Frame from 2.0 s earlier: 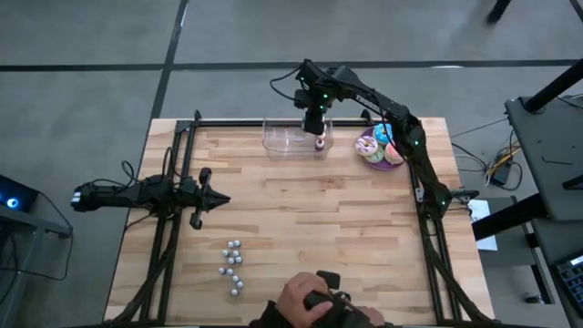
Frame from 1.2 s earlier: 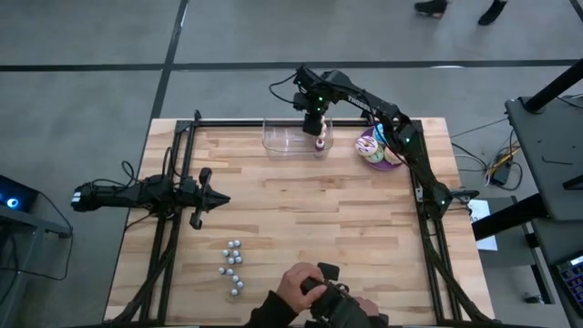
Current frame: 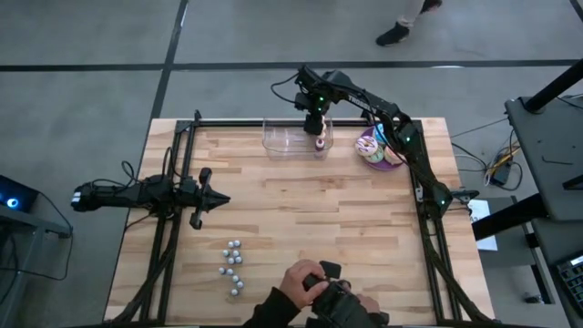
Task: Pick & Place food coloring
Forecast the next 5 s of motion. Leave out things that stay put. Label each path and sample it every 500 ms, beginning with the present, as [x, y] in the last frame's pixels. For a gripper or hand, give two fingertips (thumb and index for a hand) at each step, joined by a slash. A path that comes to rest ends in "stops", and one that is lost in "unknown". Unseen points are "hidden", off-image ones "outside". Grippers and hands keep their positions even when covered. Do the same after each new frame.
hand on the left: [327, 283]/[324, 275] [332, 290]/[328, 280] [339, 310]/[336, 297] [333, 326]/[341, 317] outside outside outside outside outside outside outside
hand on the right: [363, 305]/[355, 294] [366, 308]/[356, 295] [362, 317]/[349, 297] [354, 326]/[353, 315] outside outside outside outside outside outside outside
robot's right gripper: [309, 122]/[310, 115] [309, 119]/[310, 112] [309, 116]/[310, 107] [310, 118]/[312, 110] [316, 123]/[316, 122] [324, 136]/[324, 136] [323, 162]/[323, 162] [318, 184]/[318, 184] [330, 186]/[330, 186] [347, 190]/[347, 190] [358, 194]/[358, 194]

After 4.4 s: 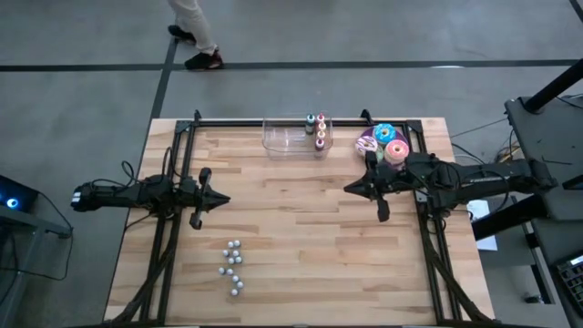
robot's right gripper: [343, 189]/[343, 189] [357, 193]/[357, 193] [360, 195]/[360, 195] [364, 196]/[364, 196] [367, 197]/[367, 197] [372, 195]/[372, 195] [372, 196]/[372, 196] [373, 196]/[373, 196] [372, 198]/[372, 198] stops

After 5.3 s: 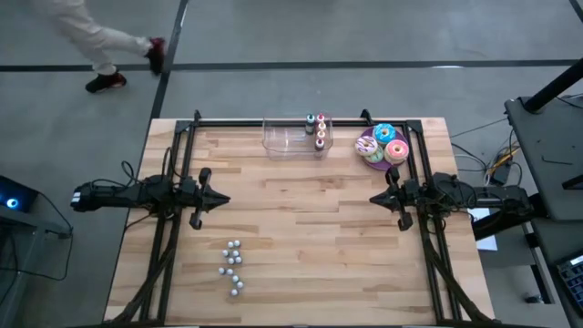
robot's left gripper: [230, 200]/[230, 200] [230, 200]/[230, 200] [230, 200]/[230, 200] [230, 200]/[230, 200] [229, 199]/[229, 199] [227, 195]/[227, 195] [223, 189]/[223, 189] [220, 187]/[220, 187] [195, 172]/[195, 172] [192, 159]/[192, 159] [215, 147]/[212, 156]

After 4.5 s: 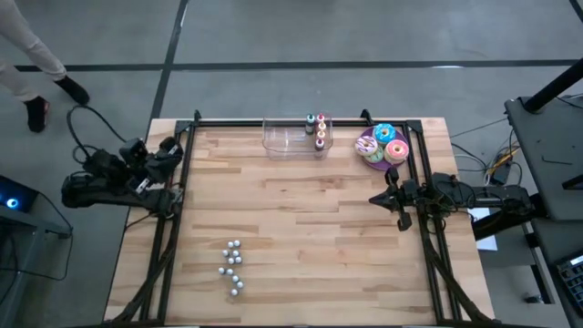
robot's left gripper: [192, 159]/[192, 159] [215, 147]/[212, 156] [237, 157]/[237, 170] [244, 166]/[245, 179] [239, 190]/[243, 201] [236, 203]/[243, 211] [235, 223]/[243, 232] [238, 225]/[242, 237] [232, 230]/[235, 242] [233, 236]/[235, 249] [235, 234]/[236, 247]

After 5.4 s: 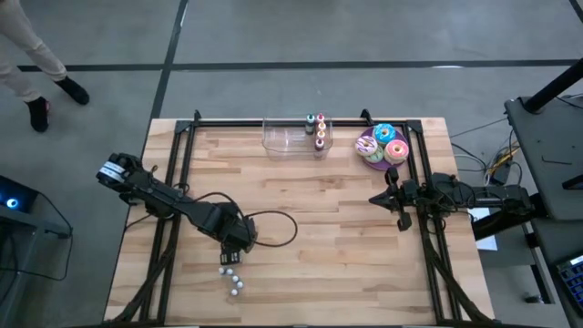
small white-capped bottle: hidden hidden hidden hidden hidden hidden hidden hidden [265, 184] [269, 154] [271, 139]
robot's left gripper: [239, 233]/[239, 245] [240, 234]/[240, 246] [240, 235]/[240, 247] [240, 236]/[240, 246] [239, 241]/[239, 244] [240, 244]/[240, 246] [240, 240]/[240, 242] [254, 217]/[254, 219] [266, 176]/[266, 179] [262, 150]/[263, 152] [271, 134]/[273, 136]

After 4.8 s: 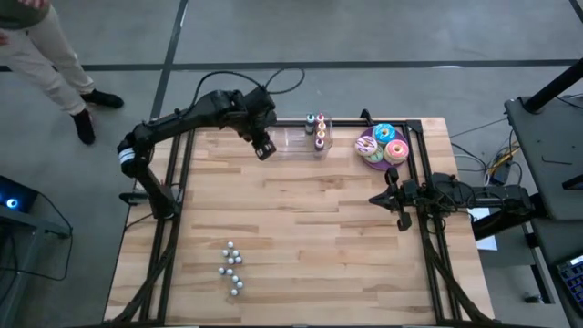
hand on the left: outside outside outside outside [248, 326]/[249, 320] [243, 324]/[246, 315] [238, 320]/[243, 309] [241, 320]/[245, 310] [244, 322]/[249, 312] [248, 322]/[254, 312] [251, 322]/[256, 313]
hand on the right: outside outside [290, 326]/[280, 310] [297, 324]/[287, 300] [297, 319]/[292, 294] [294, 311]/[290, 286] [290, 303]/[285, 278] [291, 304]/[287, 280] [294, 309]/[289, 284] [297, 314]/[293, 289] [299, 316]/[295, 292]
robot's left gripper: [267, 138]/[268, 140] [276, 130]/[278, 131] [275, 126]/[276, 128] [275, 132]/[275, 134] [276, 135]/[277, 137] [276, 133]/[276, 135] [272, 128]/[273, 130] [275, 133]/[275, 135] [276, 136]/[277, 137] stops

